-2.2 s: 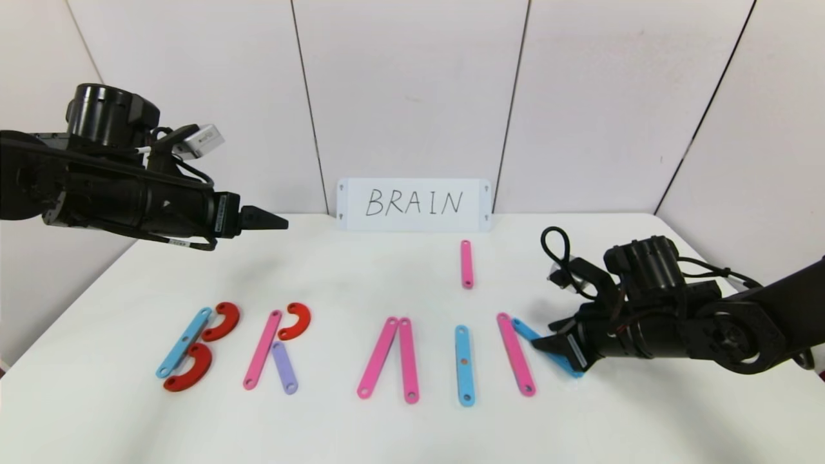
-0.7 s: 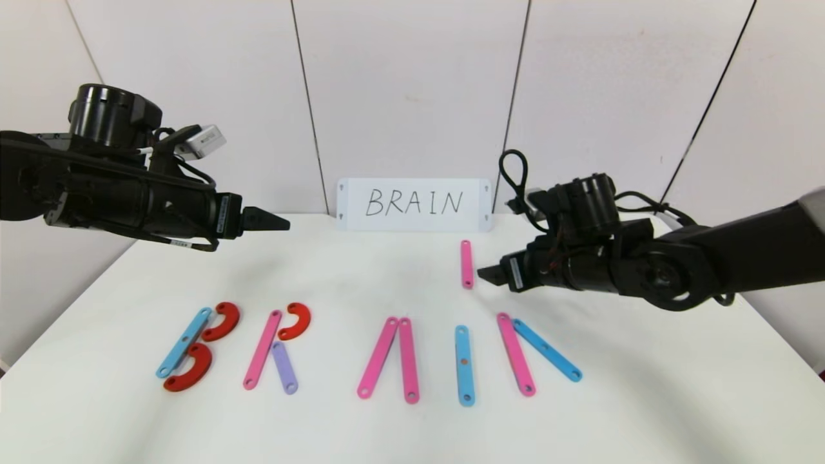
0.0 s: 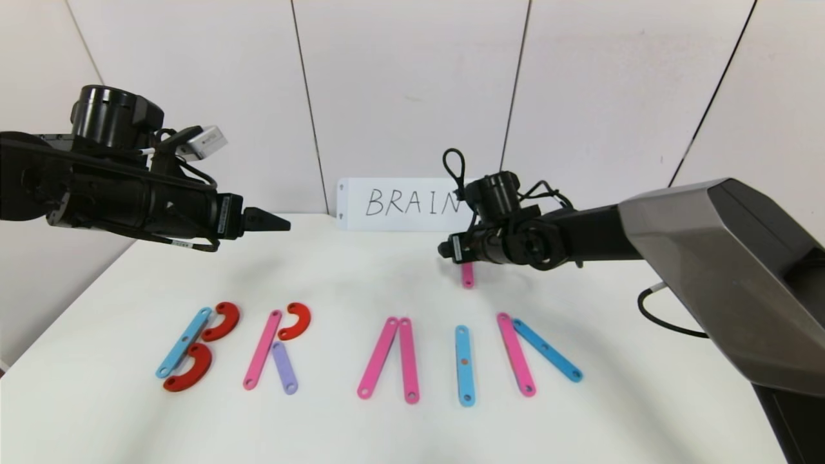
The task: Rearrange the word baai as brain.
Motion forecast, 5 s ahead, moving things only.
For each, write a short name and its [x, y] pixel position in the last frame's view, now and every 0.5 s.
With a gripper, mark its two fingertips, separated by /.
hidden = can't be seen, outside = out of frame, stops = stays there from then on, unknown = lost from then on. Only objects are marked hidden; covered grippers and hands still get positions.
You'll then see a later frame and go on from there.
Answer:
pink plastic strip: [467, 264] [466, 264] [464, 263] [472, 262] [513, 267] [557, 294] [566, 311] [572, 326] [572, 337] stops
robot's right gripper: [446, 245]/[492, 239] [444, 258]/[483, 252] [460, 258]/[469, 256] [466, 255]/[473, 254] [508, 256]/[515, 256] [551, 285]/[560, 285] [565, 307]/[574, 308] [563, 317]/[572, 317] [566, 326]/[575, 326] [568, 329]/[577, 330] [554, 327]/[590, 332]

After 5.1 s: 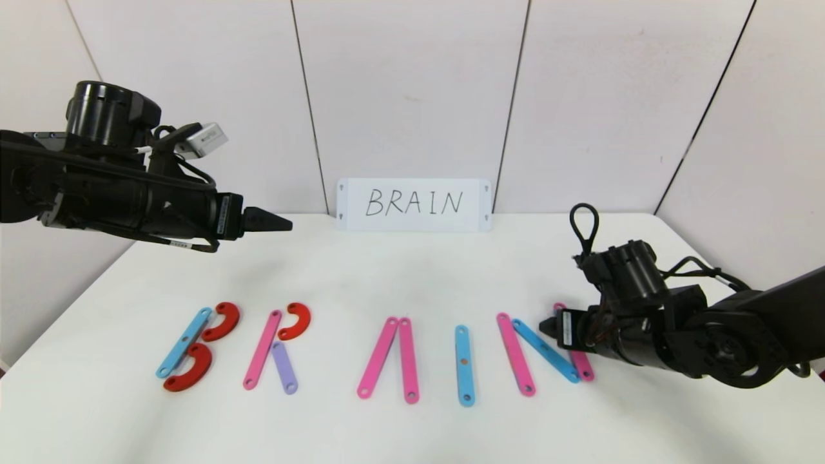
robot's left gripper: [239, 225]/[285, 226] [238, 223]/[284, 225] [228, 223]/[275, 226] [187, 246]/[240, 254] [116, 306]/[176, 331] outside outside outside outside outside outside
robot's right gripper: [549, 326]/[596, 331] [538, 322]/[596, 325] [544, 320]/[601, 319] [583, 325]/[645, 322] [698, 370]/[767, 361] outside outside outside outside outside outside

